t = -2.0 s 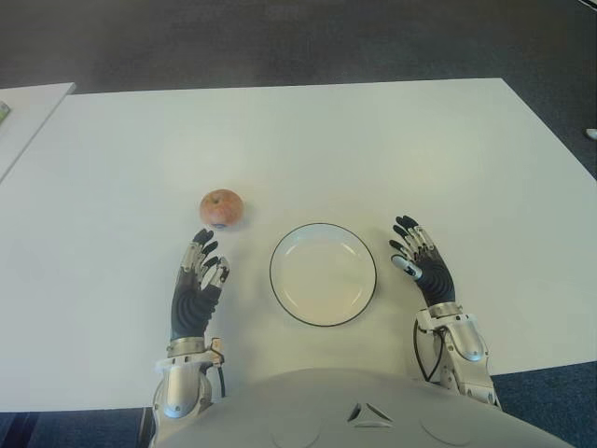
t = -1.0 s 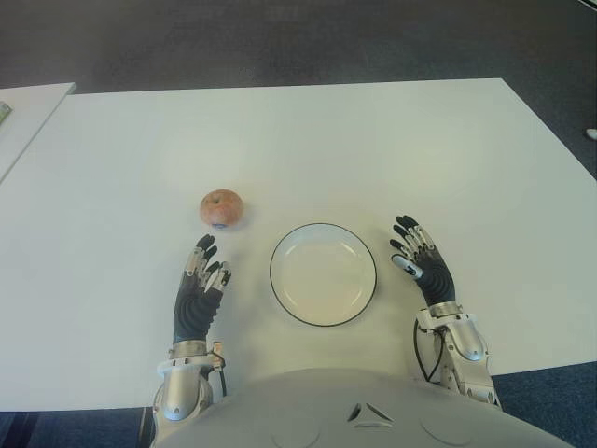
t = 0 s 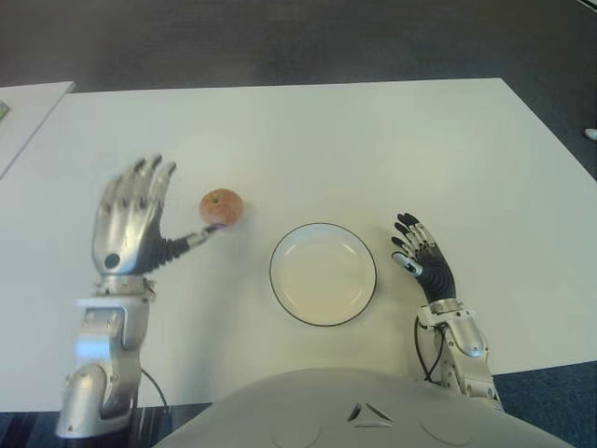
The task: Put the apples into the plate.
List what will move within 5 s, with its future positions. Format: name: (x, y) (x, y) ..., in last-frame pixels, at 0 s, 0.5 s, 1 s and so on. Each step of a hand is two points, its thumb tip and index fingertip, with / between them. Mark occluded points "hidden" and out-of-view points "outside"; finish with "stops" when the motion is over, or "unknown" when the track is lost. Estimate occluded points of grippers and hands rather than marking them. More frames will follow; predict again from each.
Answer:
red apple: (222, 208) (222, 208) (222, 208) (222, 208) (222, 207) (222, 206) (223, 204) (223, 201) (219, 196) (226, 204) (240, 210)
left robot hand: (224, 226)/(174, 163) (229, 233)/(203, 171) (230, 227)/(209, 170) (231, 221)/(213, 171) (231, 223)/(215, 175) (232, 224)/(217, 180) (233, 224)/(218, 182) (234, 221)/(217, 179) (230, 217)/(212, 176) (235, 226)/(220, 182) (246, 233)/(235, 188)
right robot hand: (394, 255)/(405, 214) (396, 254)/(408, 214) (399, 255)/(408, 214) (400, 256)/(408, 215) (402, 257)/(410, 216) (403, 258)/(412, 217) (404, 259)/(414, 218) (406, 259)/(415, 219) (409, 260)/(417, 220) stops

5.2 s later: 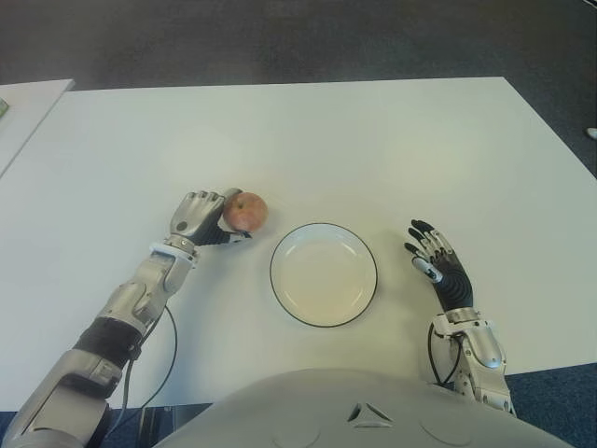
red apple: (245, 212) (283, 201) (299, 215) (316, 233) (332, 255) (326, 274) (328, 273) (329, 271) (331, 270) (331, 270) (328, 275)
white plate with dark rim: (323, 274) (323, 274) (323, 274) (323, 274) (323, 274) (325, 274) (332, 274) (339, 274) stops
left robot hand: (250, 236)/(241, 190) (281, 229)/(278, 173) (292, 243)/(297, 184) (304, 260)/(316, 201) (317, 280)/(336, 223) (316, 299)/(326, 245) (318, 297)/(325, 245) (320, 296)/(324, 245) (323, 296)/(325, 244) (328, 296)/(325, 243) (328, 287)/(318, 229)

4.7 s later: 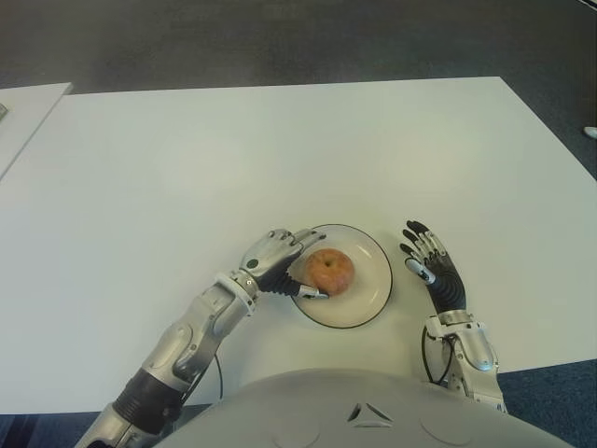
left robot hand: (328, 296)/(326, 236) (327, 282)/(313, 224) (320, 276)/(303, 219) (291, 256)/(281, 218) (257, 243)/(250, 222) (250, 242)/(244, 224) (249, 243)/(244, 225) (249, 246)/(240, 226) (250, 251)/(237, 229) (252, 257)/(236, 234) (254, 262)/(236, 238)

